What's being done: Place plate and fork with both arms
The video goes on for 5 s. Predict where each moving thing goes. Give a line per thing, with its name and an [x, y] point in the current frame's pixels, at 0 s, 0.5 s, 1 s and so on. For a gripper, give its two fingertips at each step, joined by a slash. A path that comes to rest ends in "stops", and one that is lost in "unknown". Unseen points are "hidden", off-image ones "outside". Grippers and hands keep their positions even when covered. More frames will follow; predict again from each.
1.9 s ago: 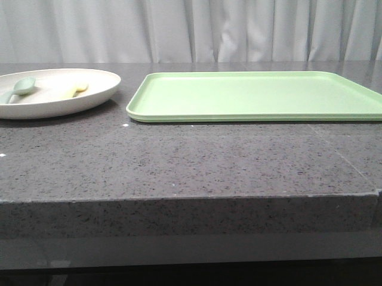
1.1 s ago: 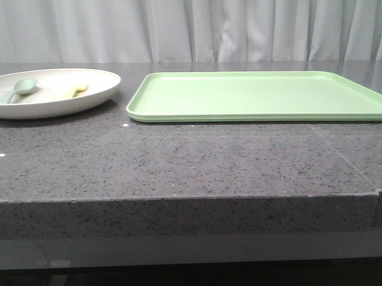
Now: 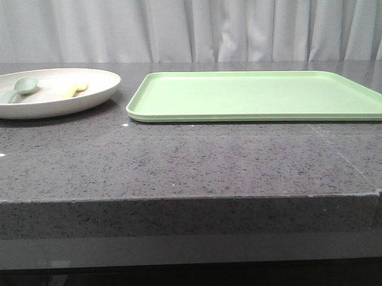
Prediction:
cream plate: [48, 93] [48, 93] [48, 93] [48, 93] [48, 93] [48, 93] [48, 93] [48, 93] [47, 93] [48, 88] [65, 53]
yellow fork: [72, 91] [72, 91] [72, 91] [72, 91] [72, 91] [72, 91] [72, 91] [72, 91] [72, 91] [74, 86] [97, 52]
pale green spoon: [17, 91] [17, 91] [17, 91] [17, 91] [17, 91] [17, 91] [17, 91] [17, 91] [17, 91] [19, 85] [35, 50]

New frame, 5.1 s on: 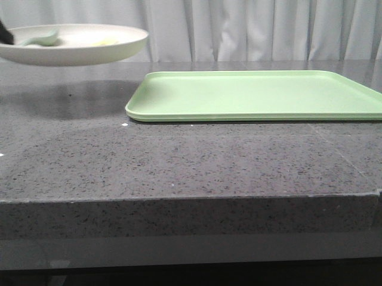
cream plate: [69, 45] [151, 36] [229, 74] [249, 85] stops
yellow fork: [101, 45] [184, 35] [247, 78] [265, 88] stops
pale green spoon: [39, 42] [122, 31] [193, 69] [221, 80] [216, 83] [217, 83] [216, 83] [213, 82] [214, 83] [216, 83] [219, 83]
robot's left gripper: outside [88, 31]/[89, 30] [161, 67]/[162, 66] [180, 75]/[181, 75] [170, 79]/[190, 70] [136, 13]/[160, 8] outside outside outside outside outside
robot's right gripper: outside outside outside outside outside outside outside outside outside [262, 32]/[305, 35] [253, 59]/[291, 59]

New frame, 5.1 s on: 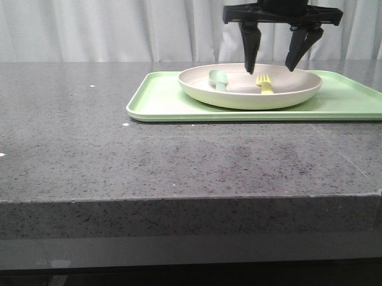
yellow fork: [266, 89] [266, 89] [266, 89] [264, 88] [274, 72] [318, 76] [360, 88] [359, 97] stops
robot's right gripper: [256, 62]/[288, 62] [258, 76]/[282, 78] [259, 81]/[273, 83] [261, 82]/[271, 82] [264, 73]/[274, 74] [335, 28]/[345, 29] [351, 80]/[362, 81] [341, 88]/[364, 89] [347, 14]/[374, 15] outside outside

